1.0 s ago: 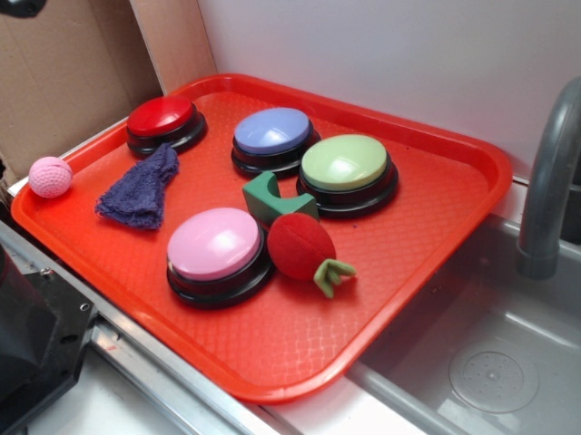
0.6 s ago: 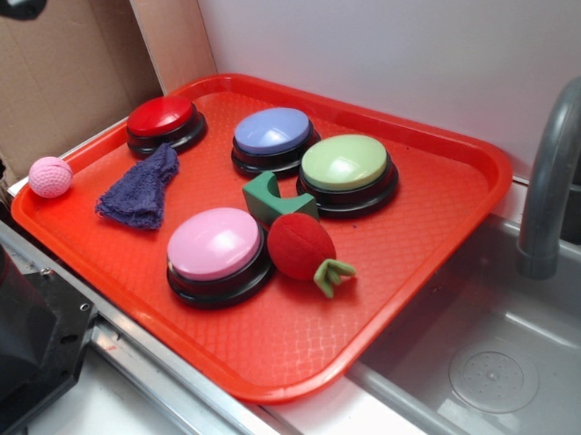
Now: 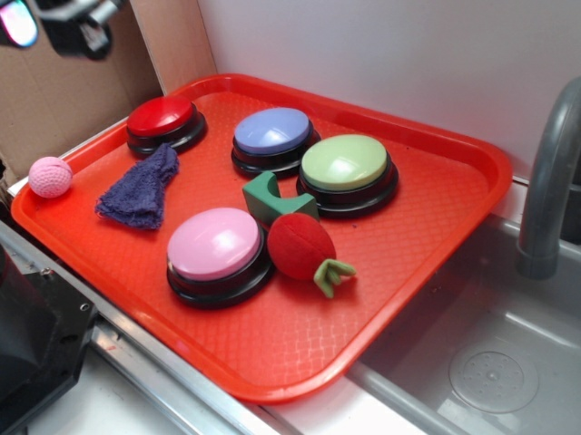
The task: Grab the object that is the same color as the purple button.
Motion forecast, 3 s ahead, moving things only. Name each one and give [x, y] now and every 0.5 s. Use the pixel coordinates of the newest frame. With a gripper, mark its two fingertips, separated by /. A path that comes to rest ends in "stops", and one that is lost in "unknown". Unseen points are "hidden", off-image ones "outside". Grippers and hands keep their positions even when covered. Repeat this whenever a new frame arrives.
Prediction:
dark purple cloth: [139, 190] [139, 190] [139, 190] [139, 191] [131, 188] [122, 184] [116, 181]
robot's right gripper: [29, 50]/[90, 59] [78, 105]/[142, 114] [102, 161]/[160, 164] [127, 187]/[181, 187] [135, 188]/[176, 187] [131, 191]/[163, 191] [112, 146]/[145, 149]

